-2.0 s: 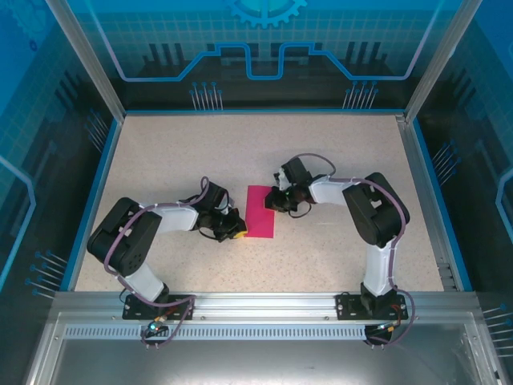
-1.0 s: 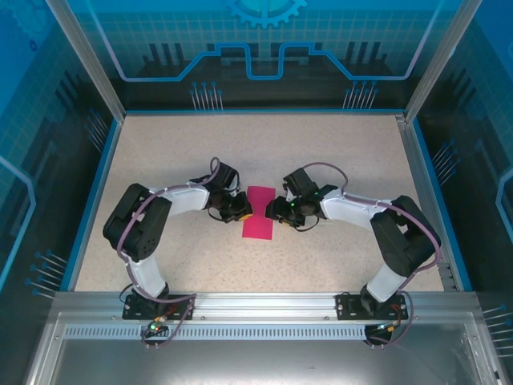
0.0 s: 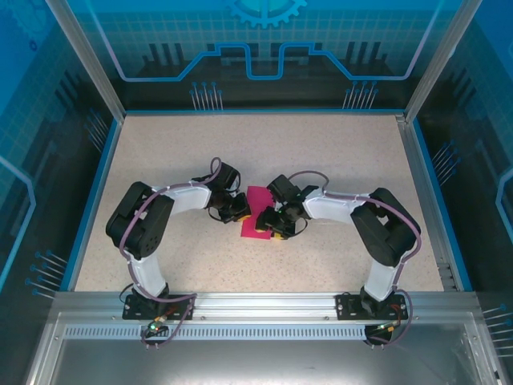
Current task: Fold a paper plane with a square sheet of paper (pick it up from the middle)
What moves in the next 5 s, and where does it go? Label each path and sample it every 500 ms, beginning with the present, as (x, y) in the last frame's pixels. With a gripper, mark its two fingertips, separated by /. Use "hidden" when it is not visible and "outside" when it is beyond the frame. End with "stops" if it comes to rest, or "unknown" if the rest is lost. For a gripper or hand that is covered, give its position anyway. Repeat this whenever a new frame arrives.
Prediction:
robot's left gripper: (247, 217)/(248, 216) (247, 217)/(248, 216) (247, 217)/(248, 216) (247, 217)/(248, 216) (247, 217)/(248, 216) (247, 217)/(248, 216) (251, 210)/(255, 207) (251, 214)/(254, 213) (251, 217)/(253, 216) (250, 211)/(252, 210) (244, 220)/(246, 219)
robot's right gripper: (259, 231)/(272, 236) (259, 231)/(270, 236) (255, 227)/(265, 233) (250, 226)/(260, 232) (260, 223)/(268, 228) (265, 230)/(267, 231) (273, 235)/(273, 235) (272, 234)/(272, 234) (265, 226)/(265, 226) (259, 222)/(259, 222) (255, 223)/(255, 223)

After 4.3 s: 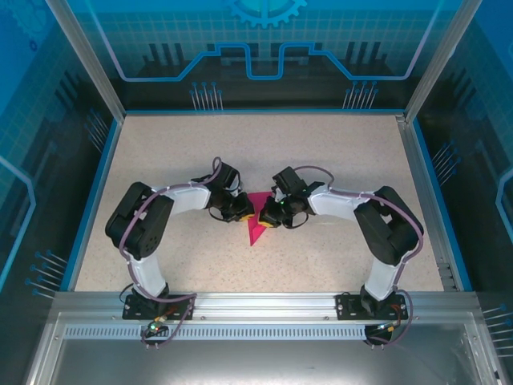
robot's left gripper: (251, 216)/(253, 215) (247, 214)/(249, 213) (241, 225)/(243, 224) (241, 229)/(243, 228) (247, 231)/(249, 230) (248, 232)/(250, 231) (250, 233)/(251, 232) (247, 232)/(248, 231) (242, 231)/(244, 230) (245, 227)/(247, 227) (251, 221)/(251, 221)
robot's right gripper: (260, 222)/(260, 222) (257, 223)/(257, 223) (255, 223)/(255, 223) (255, 223)/(255, 223) (256, 223)/(256, 223) (256, 223)/(256, 223) (256, 223)/(256, 223) (253, 222)/(258, 224) (249, 220)/(258, 224) (255, 224)/(257, 225) (256, 224)/(257, 224)

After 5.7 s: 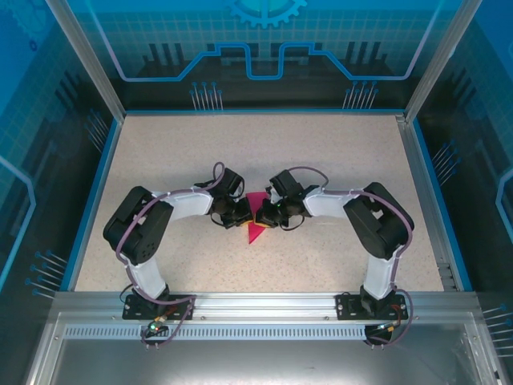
robot's right gripper: (256, 223)/(257, 223) (260, 225)/(261, 225) (263, 221)/(264, 222) (268, 218)/(269, 219) (274, 215)/(274, 216) (264, 221)/(264, 221) (252, 234)/(253, 234) (253, 236)/(253, 236) (251, 242)/(252, 242) (250, 242)/(251, 243) (255, 236)/(256, 236)

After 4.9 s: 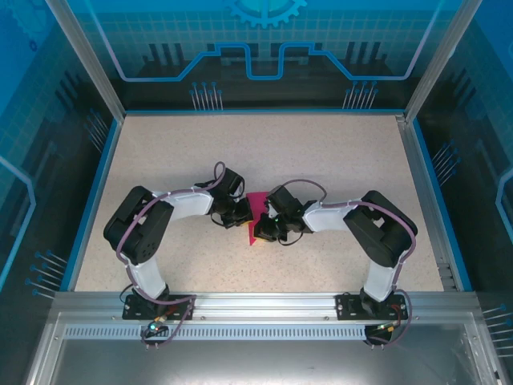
robot's left gripper: (250, 221)/(250, 221) (250, 221)/(250, 221) (247, 221)/(250, 220) (250, 235)/(250, 235) (252, 239)/(252, 239) (251, 239)/(252, 239) (251, 240)/(251, 239) (249, 240)/(249, 240) (250, 221)/(254, 219) (250, 222)/(251, 222) (246, 224)/(247, 224)
robot's right gripper: (255, 236)/(256, 236) (257, 227)/(258, 227) (259, 227)/(259, 228) (259, 227)/(259, 228) (259, 227)/(259, 227) (257, 232)/(258, 232) (267, 222)/(267, 222) (283, 208)/(284, 209) (276, 211)/(284, 215) (272, 220)/(280, 225) (267, 215)/(274, 220)

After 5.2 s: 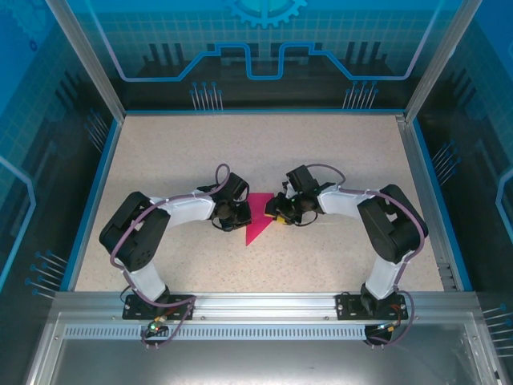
pink folded paper sheet: (259, 213) (258, 214) (258, 214) (264, 206) (274, 202) (276, 210) (275, 209) (275, 210) (275, 211) stops
robot's left gripper: (246, 224)/(247, 223) (246, 224)/(247, 223) (244, 224)/(245, 224) (239, 212)/(249, 209) (239, 201)/(256, 201) (254, 214)/(266, 223) (260, 215)/(268, 225) (263, 220)/(268, 226) (265, 222)/(266, 223) (266, 226)/(266, 227) (266, 226)/(266, 226)
robot's right gripper: (266, 214)/(274, 219) (267, 216)/(275, 220) (262, 216)/(265, 218) (268, 207)/(268, 207) (277, 198)/(277, 199) (276, 207)/(276, 207) (275, 209)/(275, 210) (275, 210)/(275, 211) (273, 207)/(279, 213) (287, 203)/(299, 212) (278, 213)/(287, 218)

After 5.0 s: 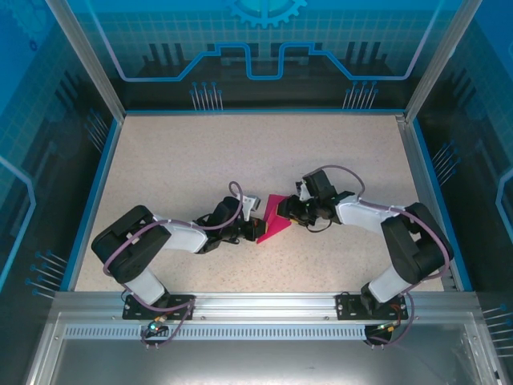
robot's left gripper: (266, 226)/(266, 226) (265, 225)/(265, 225) (265, 228)/(265, 228) (263, 228)/(264, 228) (264, 228)/(268, 228) (261, 225)/(267, 224) (257, 221)/(263, 220) (261, 224)/(266, 223) (265, 225)/(269, 224) stops

